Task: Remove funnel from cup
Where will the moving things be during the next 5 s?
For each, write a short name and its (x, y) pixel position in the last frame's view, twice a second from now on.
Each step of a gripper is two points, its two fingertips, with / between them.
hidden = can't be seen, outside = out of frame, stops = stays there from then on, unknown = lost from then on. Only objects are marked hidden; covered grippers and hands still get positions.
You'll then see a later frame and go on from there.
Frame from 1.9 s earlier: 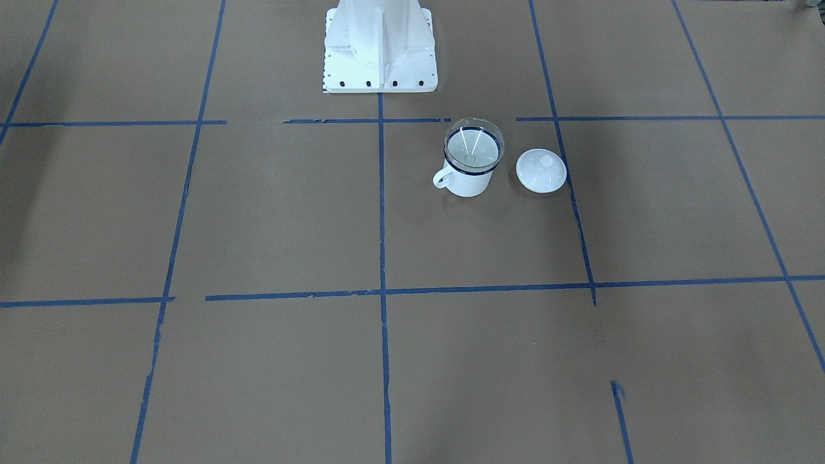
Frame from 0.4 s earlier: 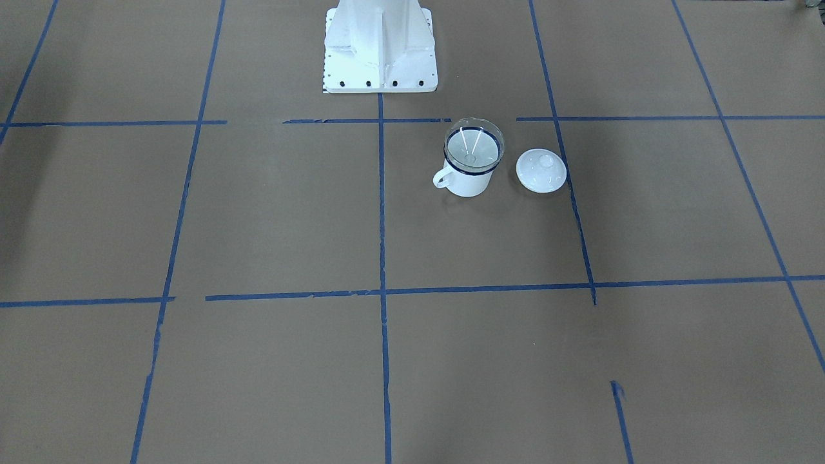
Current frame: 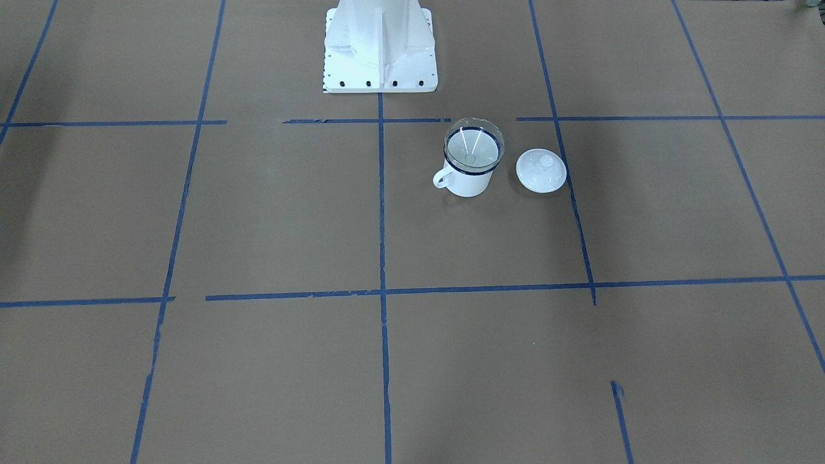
clear funnel: (473, 150) (473, 150) (473, 150) (473, 150) (473, 150) (473, 150) (473, 150) (473, 146) (473, 140) (480, 145) (504, 179)
robot's left gripper: outside outside/(795, 163) (692, 161)/(650, 169) (556, 151)/(512, 167) (493, 143)/(451, 159) (473, 149)/(436, 164) (464, 156)/(443, 165) (450, 158)/(449, 159) (443, 151)/(442, 152) (447, 142)/(446, 142) (470, 136)/(469, 137)

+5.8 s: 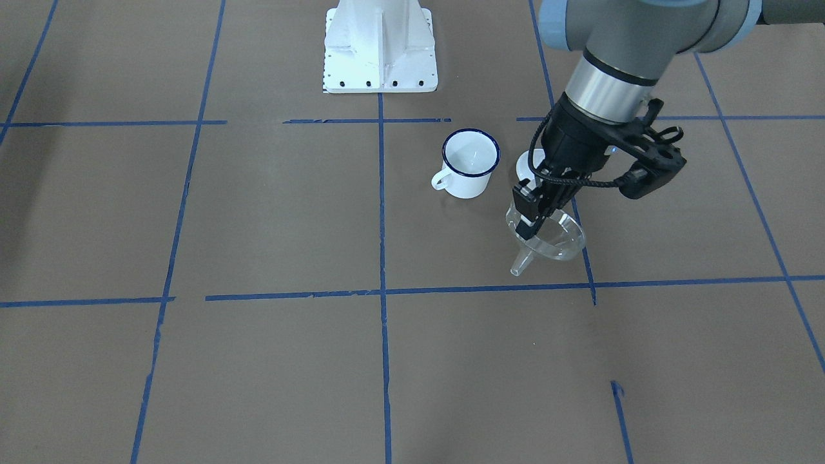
clear funnel: (544, 236) (552, 281) (560, 325) (562, 351) (556, 348) (551, 348) stops
robot's left gripper: (525, 237)/(524, 237) (558, 328)/(557, 329) (568, 357)/(568, 358) (554, 353)/(553, 353) (550, 351)/(549, 352) (549, 347)/(546, 350) (551, 330)/(537, 342) (570, 263)/(553, 276) (575, 212)/(551, 227) (560, 164)/(535, 176) (559, 153)/(532, 167)

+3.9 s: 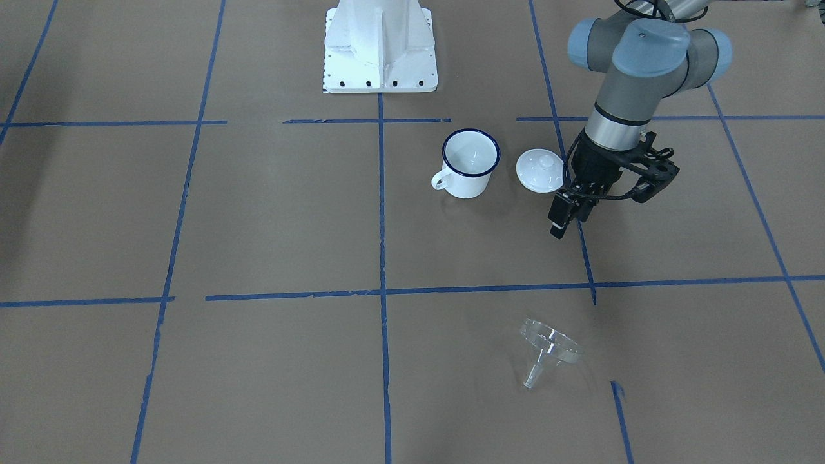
white round lid: (541, 170) (541, 170) (541, 170) (541, 170) (540, 169) (539, 168) (529, 159) (509, 142) (492, 144) (475, 146) (469, 147)
robot's left gripper: (578, 220)/(555, 235) (561, 168)/(536, 181) (558, 153)/(532, 167) (560, 157)/(535, 171) (559, 160)/(536, 173) (552, 163)/(539, 170) (550, 150)/(538, 157) (520, 131)/(506, 139) (489, 138)/(476, 147) (480, 136)/(466, 145) (478, 135)/(465, 144)

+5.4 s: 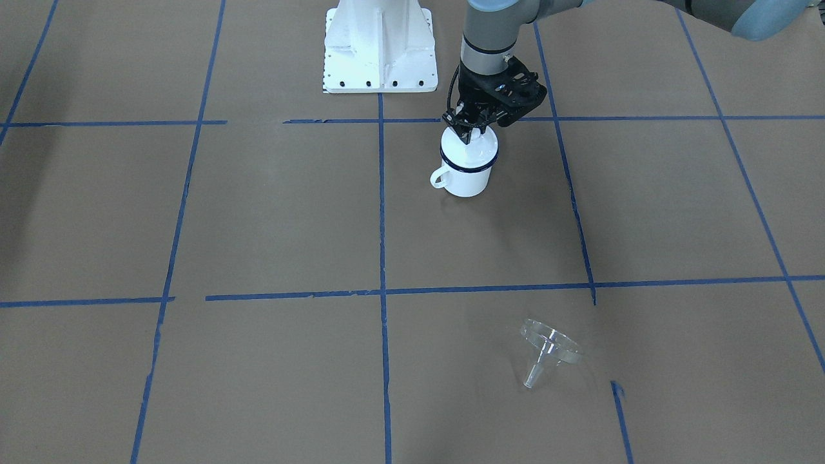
robot's left gripper: (478, 135)/(465, 144) (481, 133)/(463, 145) (502, 132)/(465, 155) (585, 168)/(539, 186) (753, 181)/(696, 191) outside outside outside outside outside outside

